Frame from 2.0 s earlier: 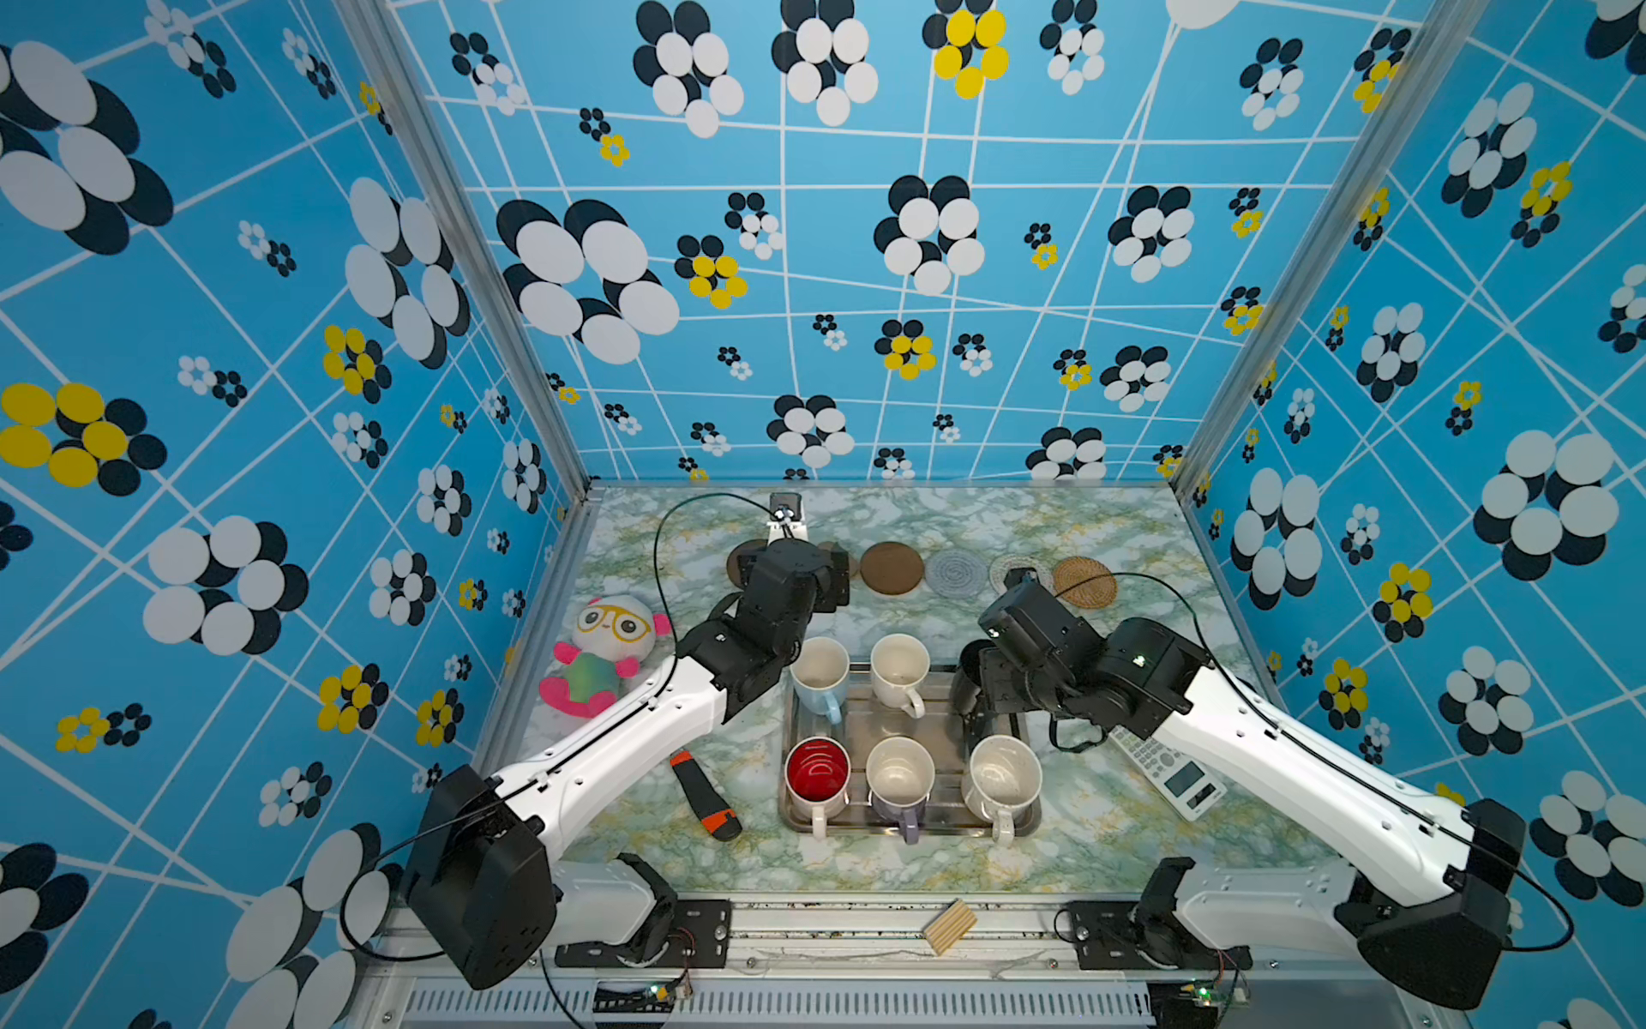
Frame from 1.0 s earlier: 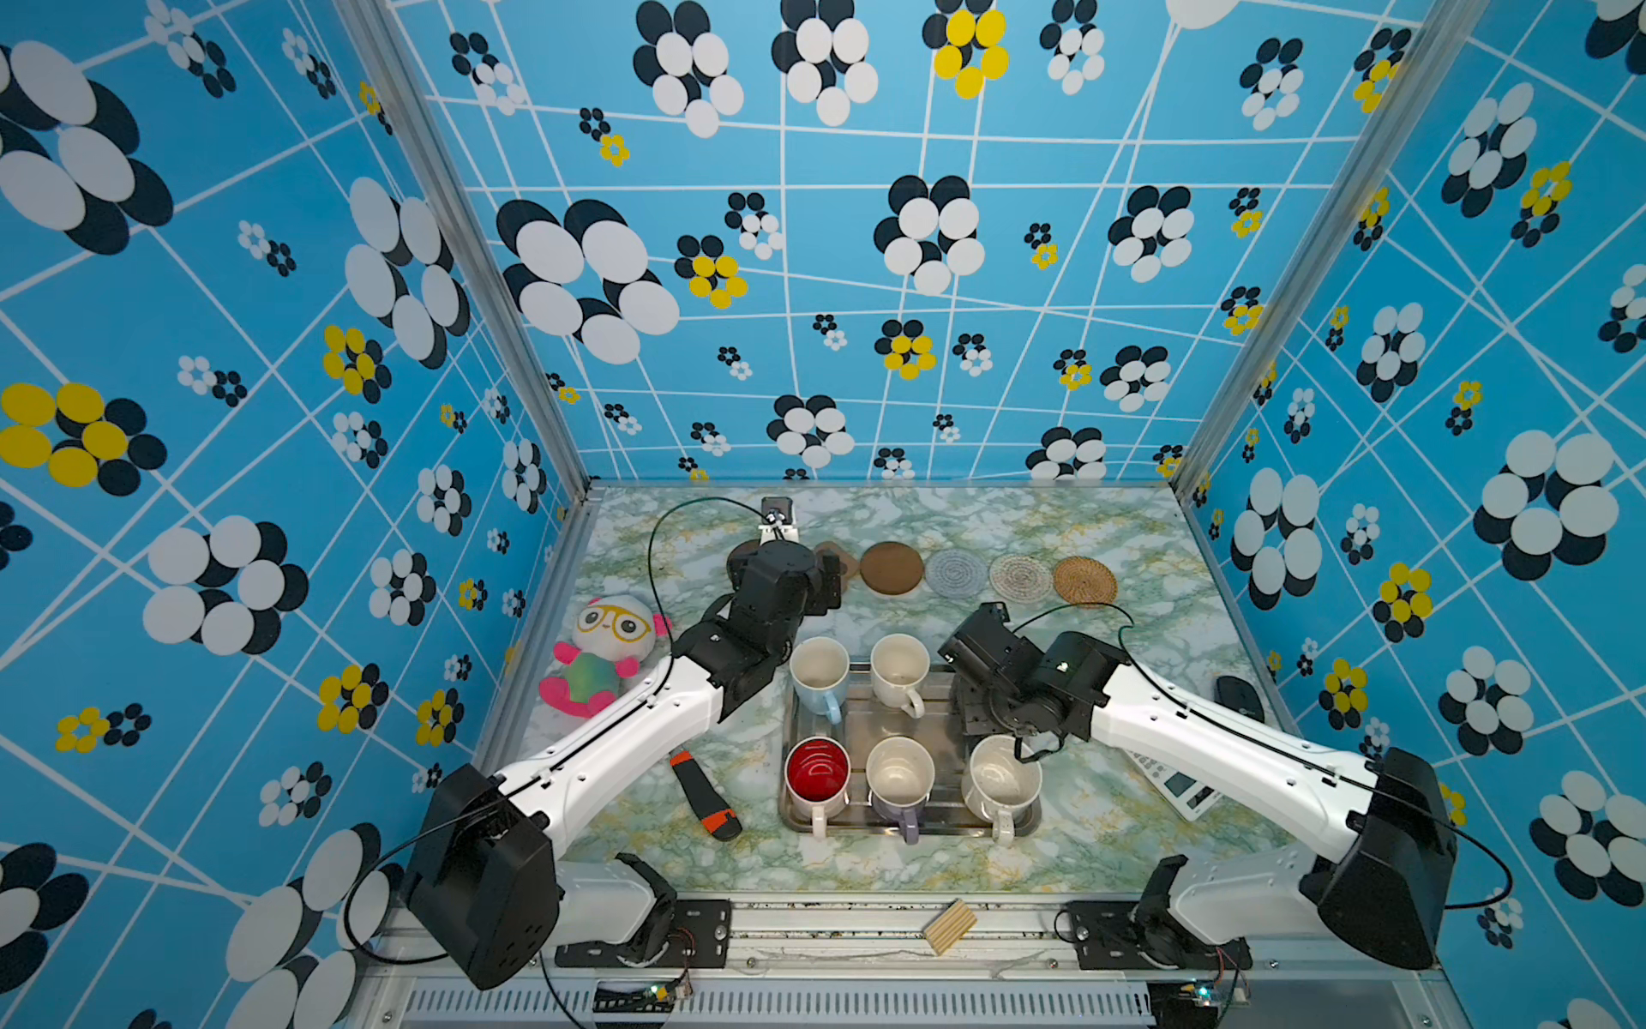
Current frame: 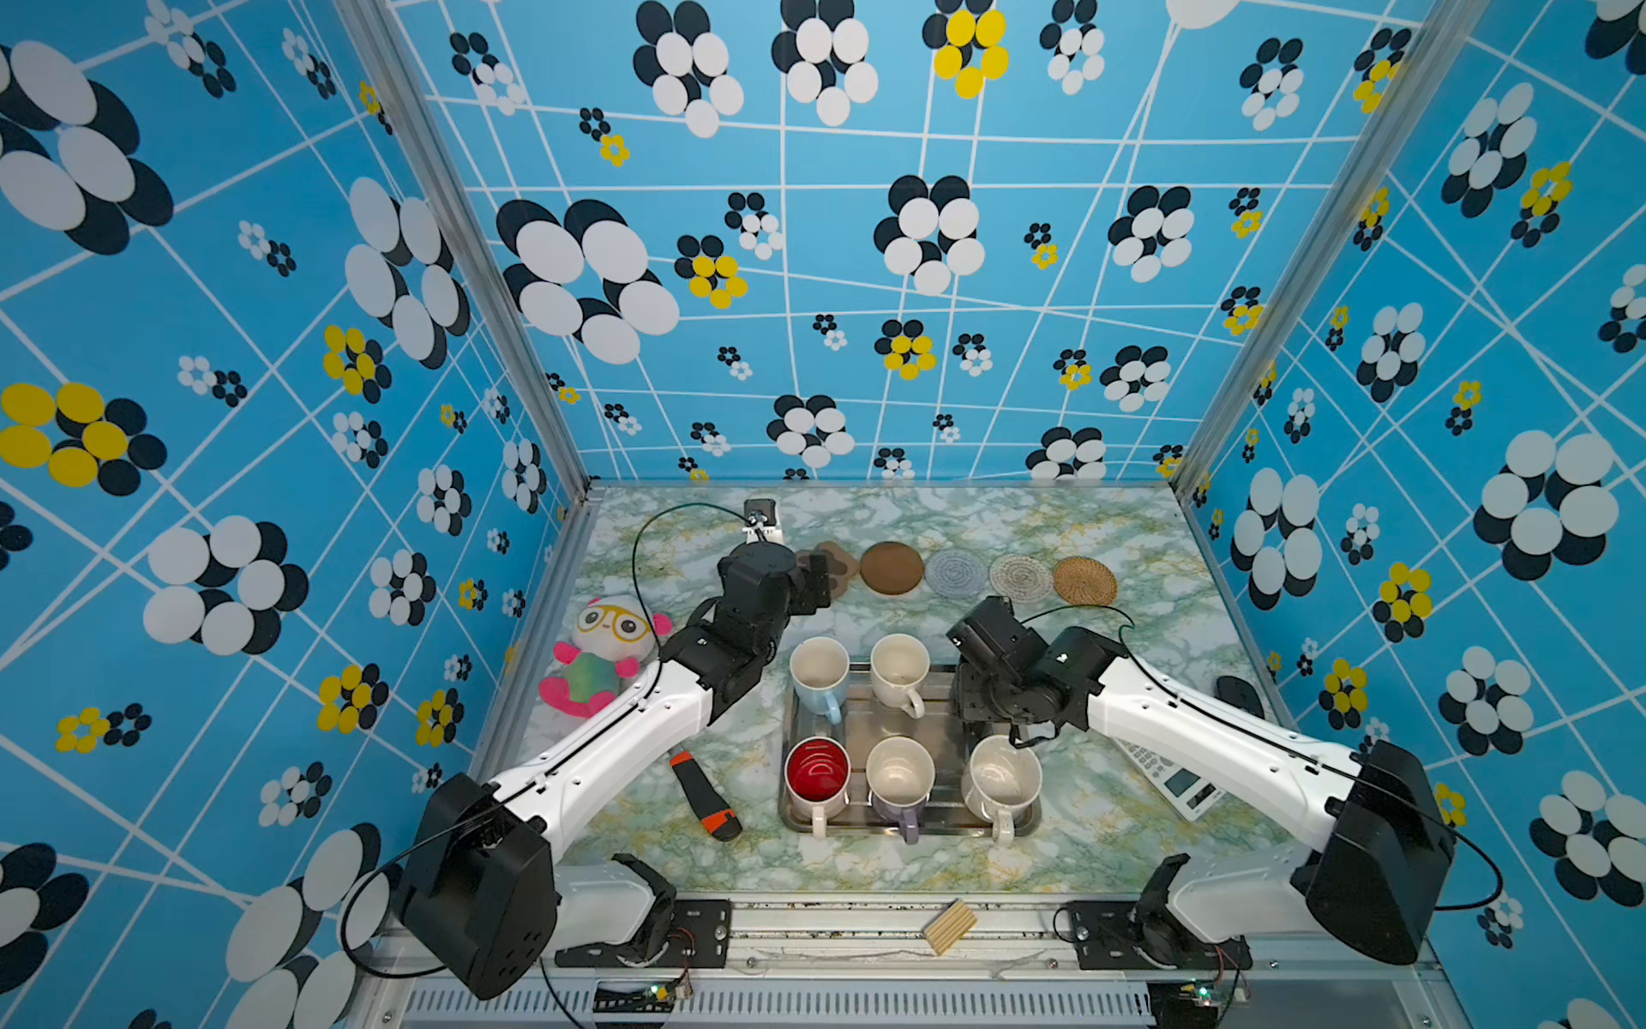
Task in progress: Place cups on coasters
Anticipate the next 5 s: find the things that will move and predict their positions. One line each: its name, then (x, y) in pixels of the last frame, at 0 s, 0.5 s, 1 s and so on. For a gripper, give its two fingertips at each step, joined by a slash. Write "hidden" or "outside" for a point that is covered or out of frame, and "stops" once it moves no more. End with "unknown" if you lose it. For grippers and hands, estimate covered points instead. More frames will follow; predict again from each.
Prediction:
black mug: (980, 682) (980, 682) (980, 682) (980, 682) (980, 682) (980, 682) (980, 682) (980, 682) (981, 678) (999, 652) (1036, 613)
robot's right gripper: (961, 696)/(1002, 697) (958, 698)/(1000, 699) (958, 701)/(1000, 703) (956, 700)/(997, 702) (955, 703)/(996, 705) (955, 705)/(996, 708) (965, 711)/(996, 712) (976, 711)/(987, 712) (977, 705)/(988, 705) (995, 677)/(1006, 677) (1035, 631)/(1047, 632)

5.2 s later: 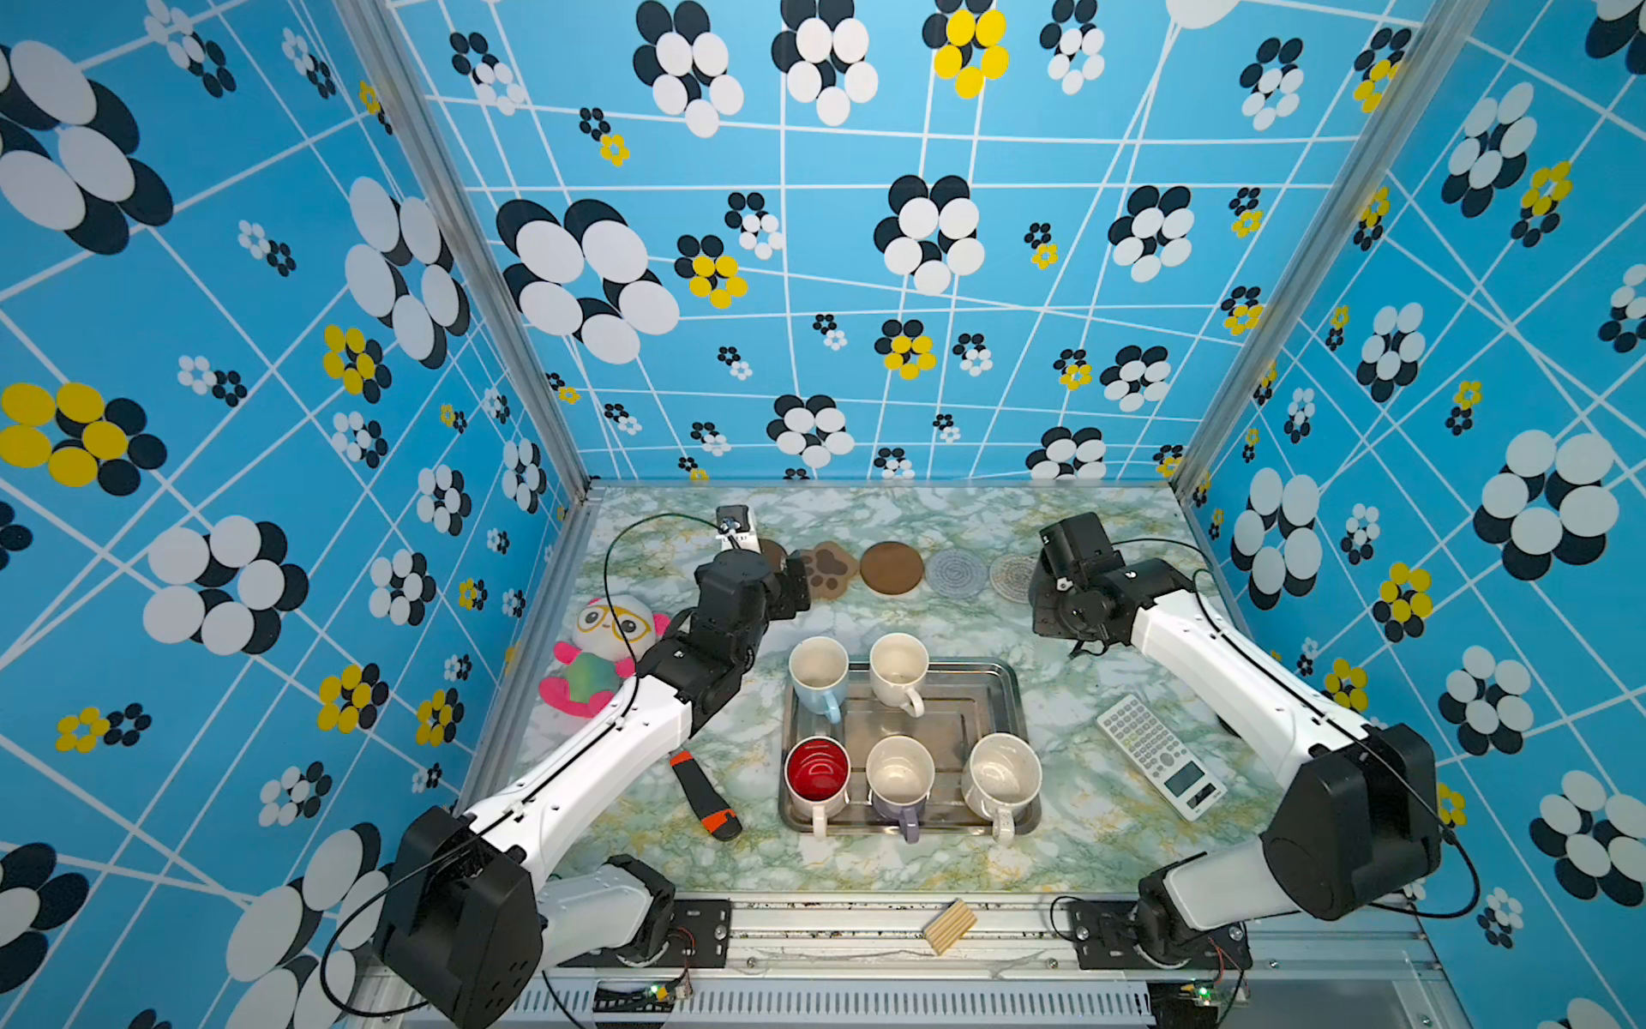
black mug: (1054, 594) (1085, 566) stops
robot's right gripper: (1054, 615)/(1065, 616) (1081, 584)/(1092, 585) (1086, 563)/(1096, 565) (1080, 570)/(1090, 572) (1080, 583)/(1090, 584) (1084, 587)/(1094, 589) (1083, 589)/(1093, 590) (1081, 591)/(1091, 592) (1081, 583)/(1116, 593) (1089, 548)/(1136, 565) (1034, 568)/(1082, 581)

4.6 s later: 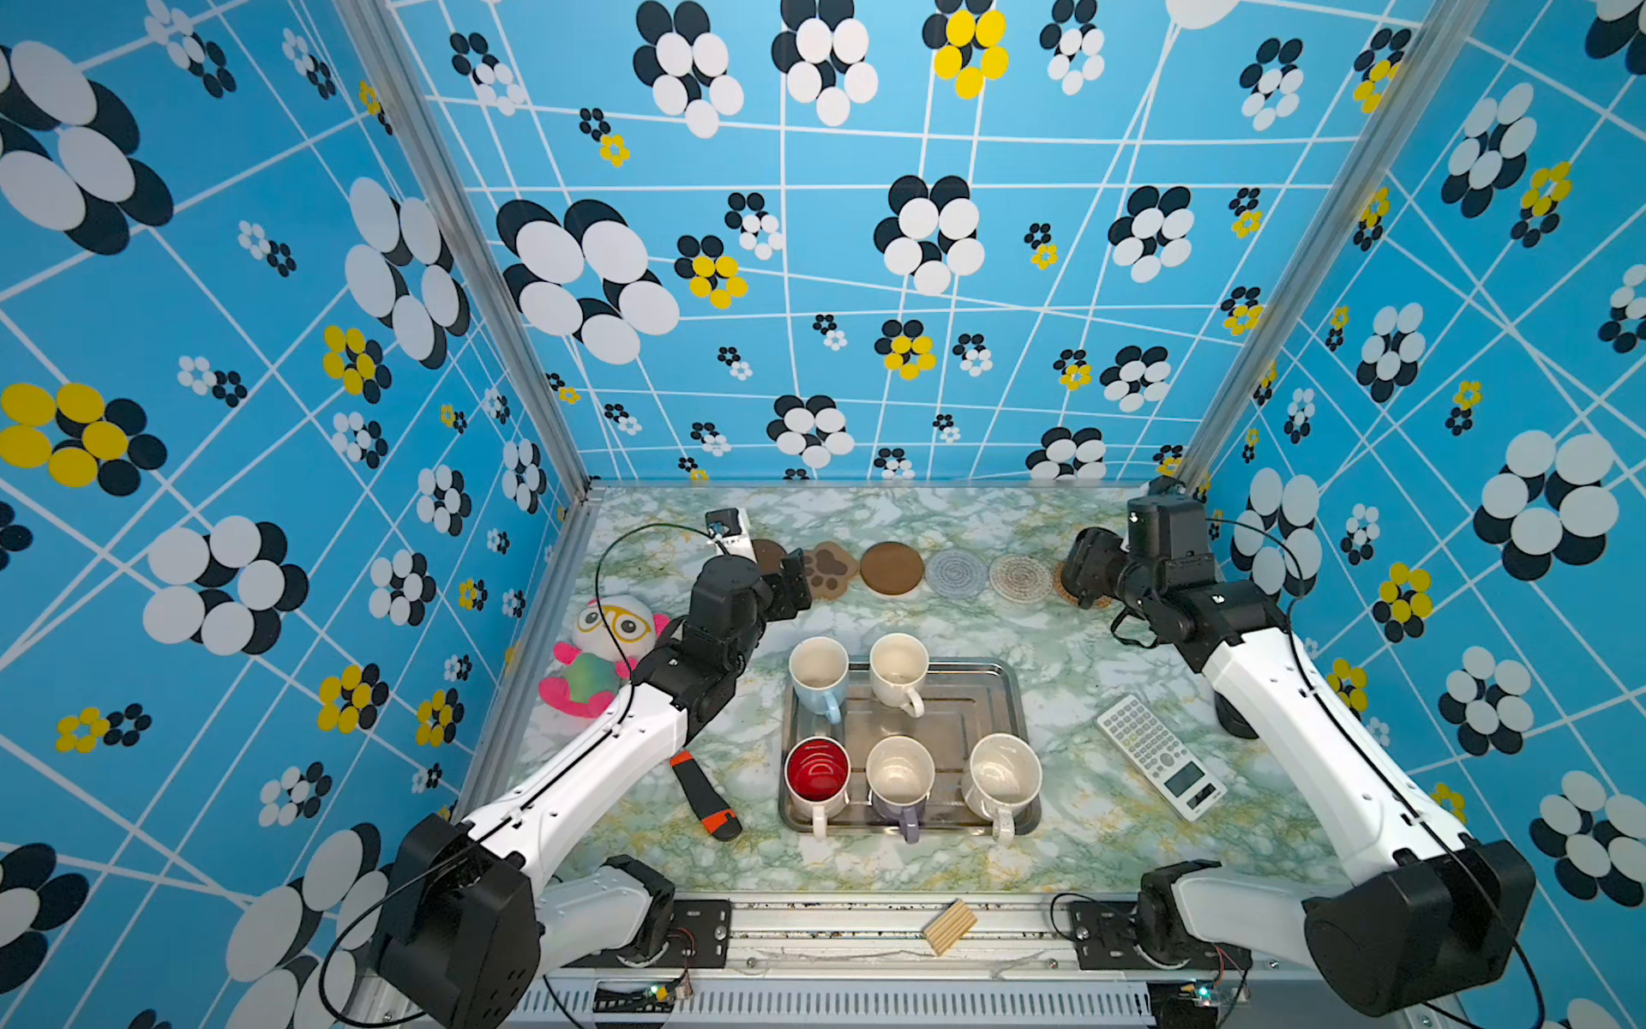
robot's left gripper: (745, 562)/(800, 554) (762, 560)/(817, 554) (763, 558)/(820, 553) (747, 565)/(807, 564) (725, 593)/(786, 594) (783, 652)/(835, 656) (809, 701)/(858, 701) (816, 713)/(861, 709) (813, 710)/(851, 707) (814, 708)/(842, 705) (814, 705)/(833, 703)
robot's right gripper: (1079, 548)/(1125, 564) (1031, 569)/(1078, 582) (1022, 570)/(1070, 582) (1006, 562)/(1053, 572) (987, 544)/(1033, 555) (970, 554)/(1016, 563) (970, 555)/(1018, 564) stops

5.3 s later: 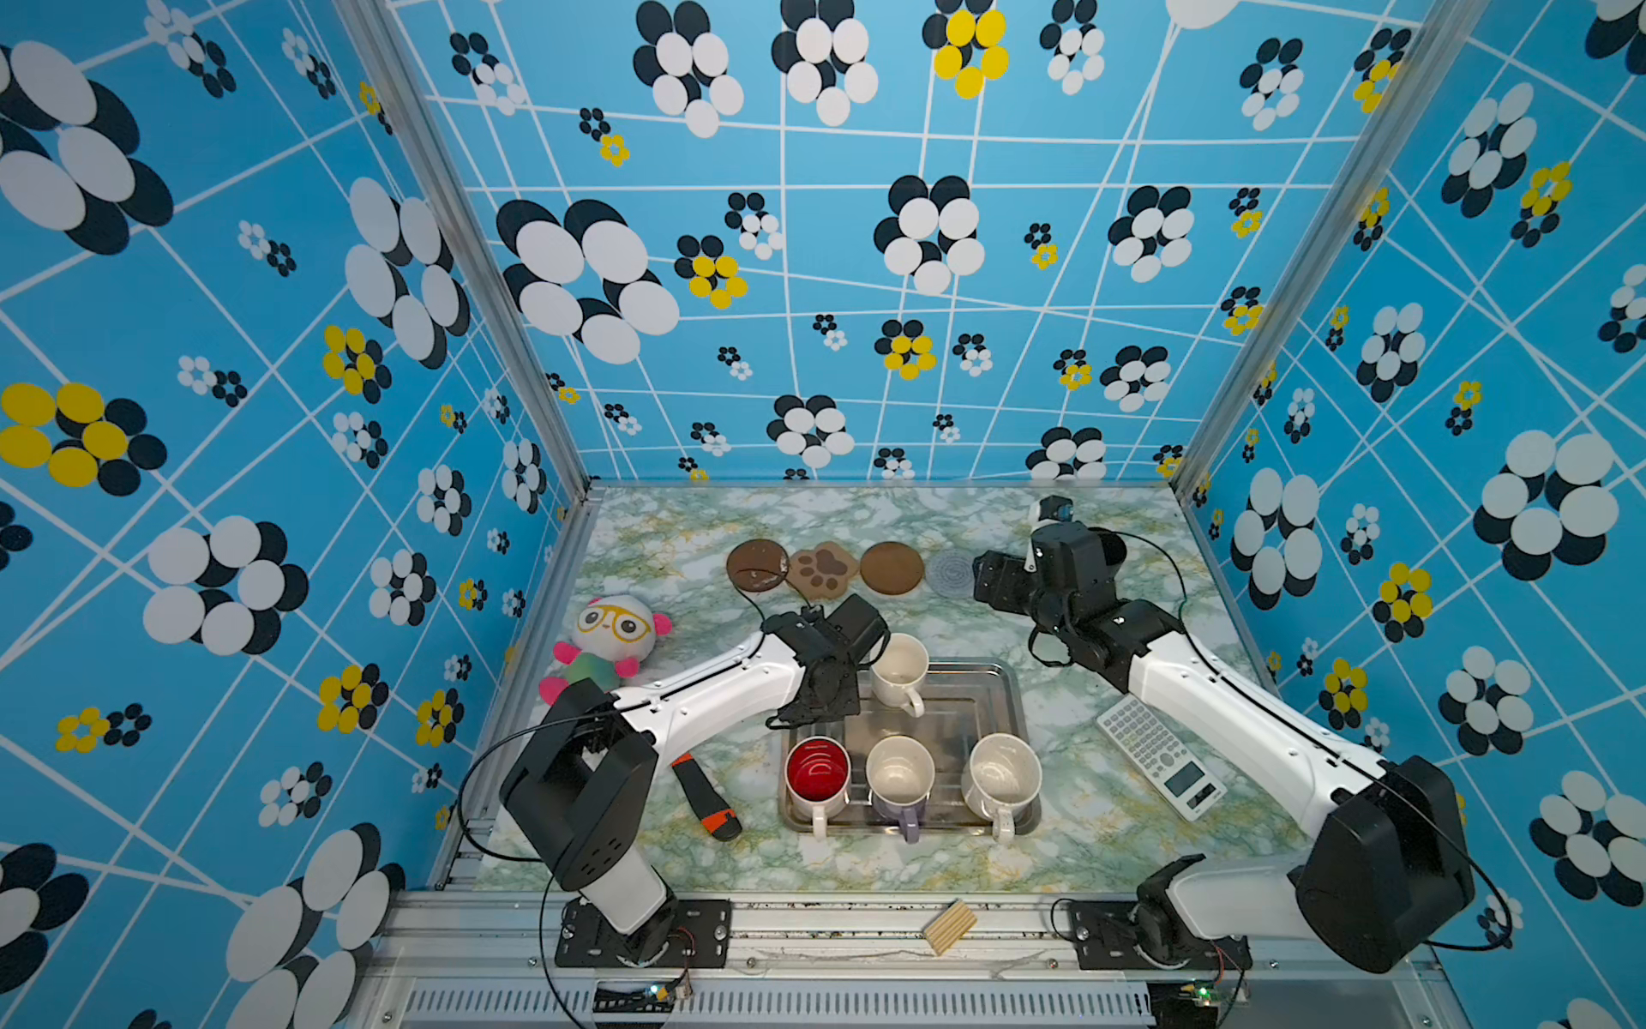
robot's left gripper: (817, 708)/(827, 707) (815, 706)/(824, 705) (801, 682)/(810, 681) (774, 605)/(782, 603) (746, 562)/(754, 560) stops

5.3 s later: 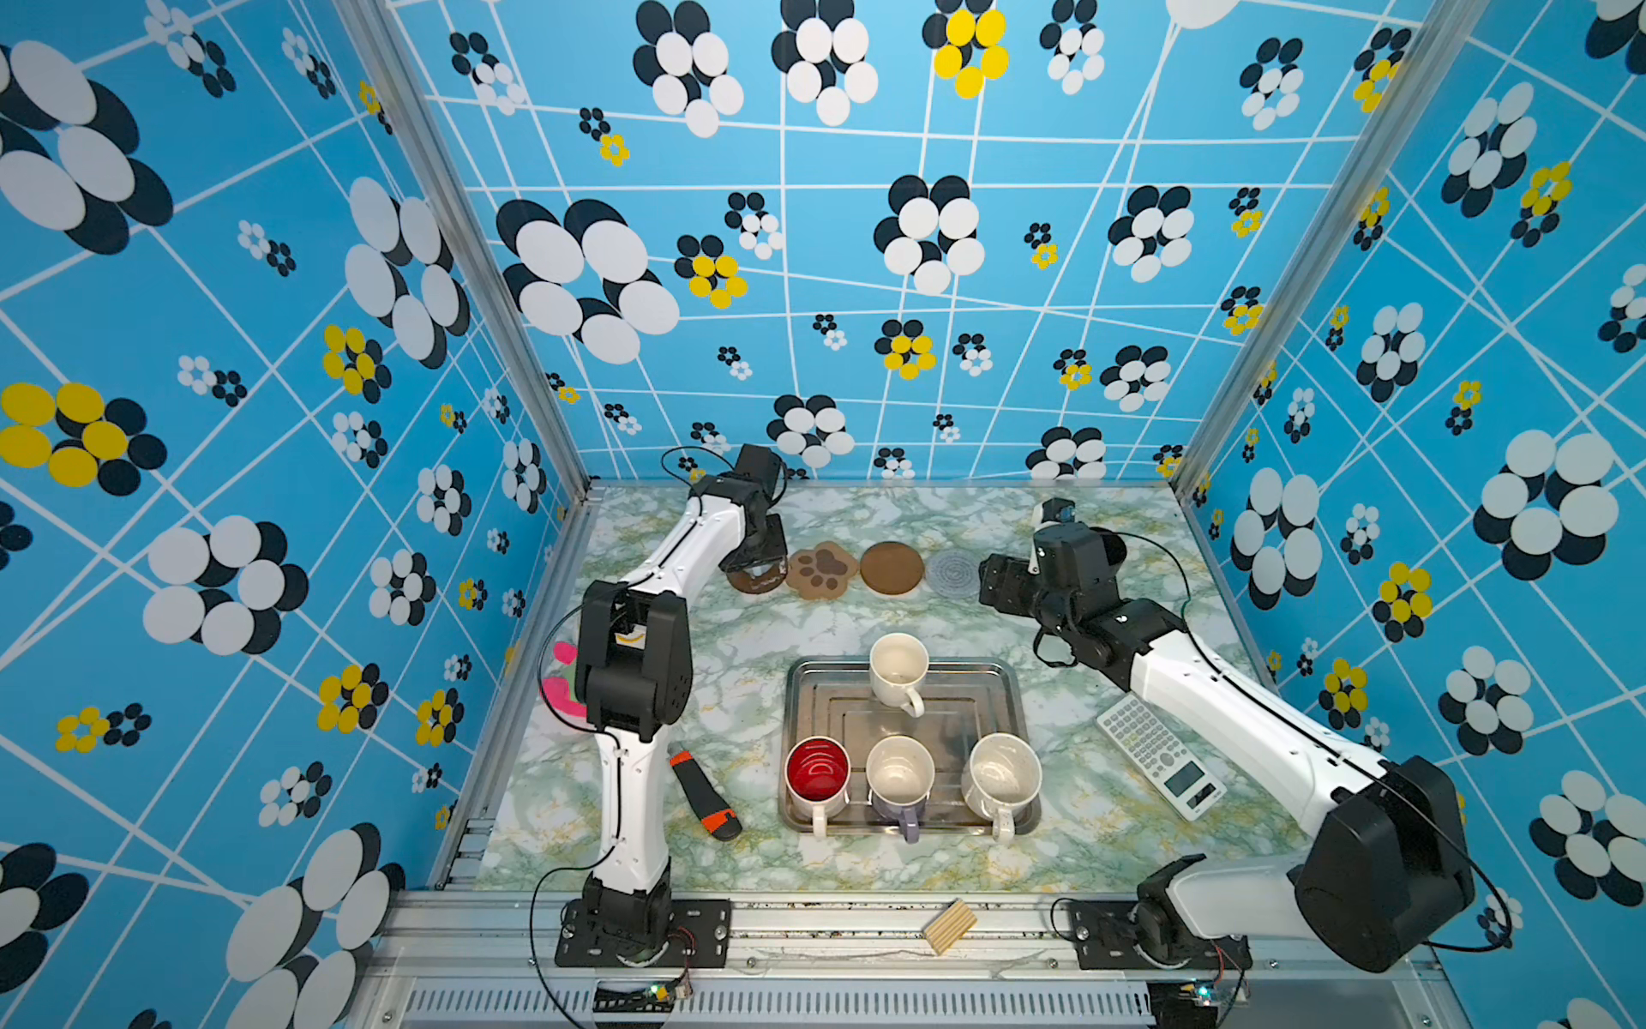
robot's left gripper: (745, 561)/(768, 556) (748, 537)/(787, 530) (794, 552)/(836, 552) (800, 557)/(842, 558) stops
robot's right gripper: (981, 567)/(1033, 576) (978, 562)/(1028, 572) (958, 571)/(1008, 578) (930, 587)/(983, 587) (914, 634)/(968, 625) (921, 682)/(964, 671) (909, 702)/(944, 691) (905, 711)/(936, 699) (900, 710)/(926, 700) stops

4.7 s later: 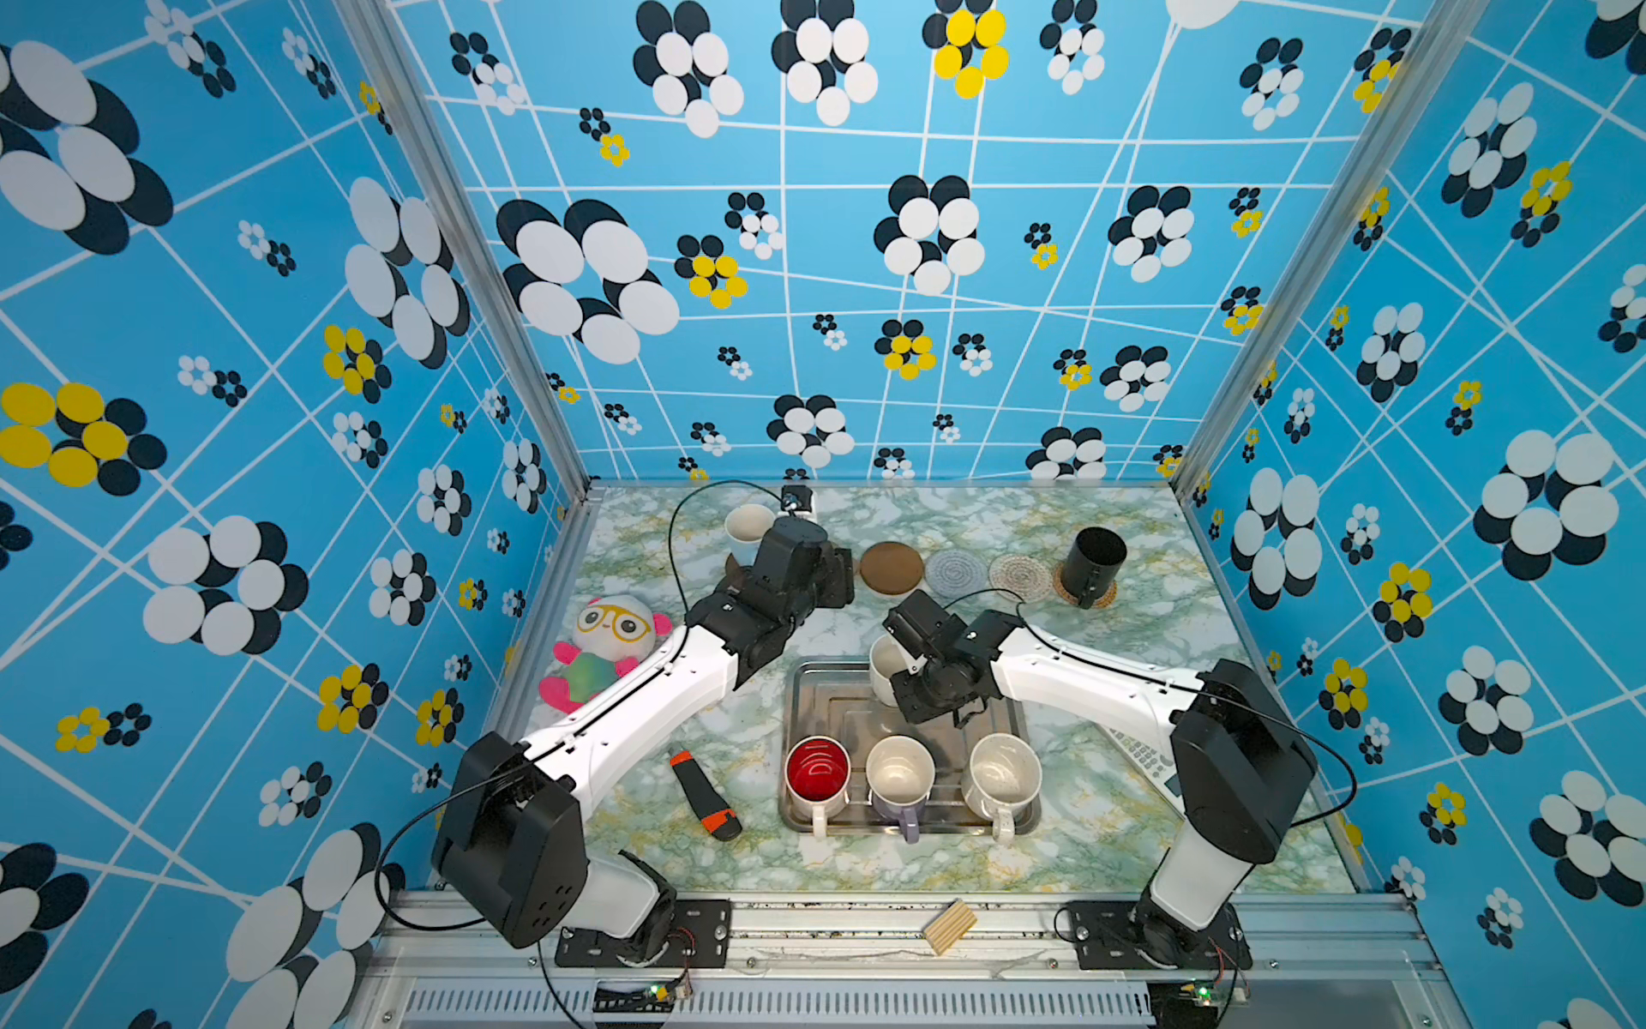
white mug: (898, 671) (903, 669) (910, 661) (918, 646) (918, 628) (959, 585) (998, 556) (1027, 548) stops
robot's left gripper: (804, 556)/(849, 557) (804, 556)/(849, 557) (804, 556)/(849, 557) (804, 556)/(849, 557) (800, 558)/(846, 559) (793, 561)/(840, 561) (780, 561)/(827, 560) stops
robot's right gripper: (904, 707)/(921, 700) (912, 701)/(919, 698) (923, 699)/(930, 695) (932, 681)/(939, 677) (935, 661)/(943, 657) (967, 629)/(975, 626) (1008, 593)/(1017, 592) (1029, 590)/(1037, 590) (1032, 588)/(1039, 588) (1023, 571)/(1030, 571) (1023, 575)/(1031, 575)

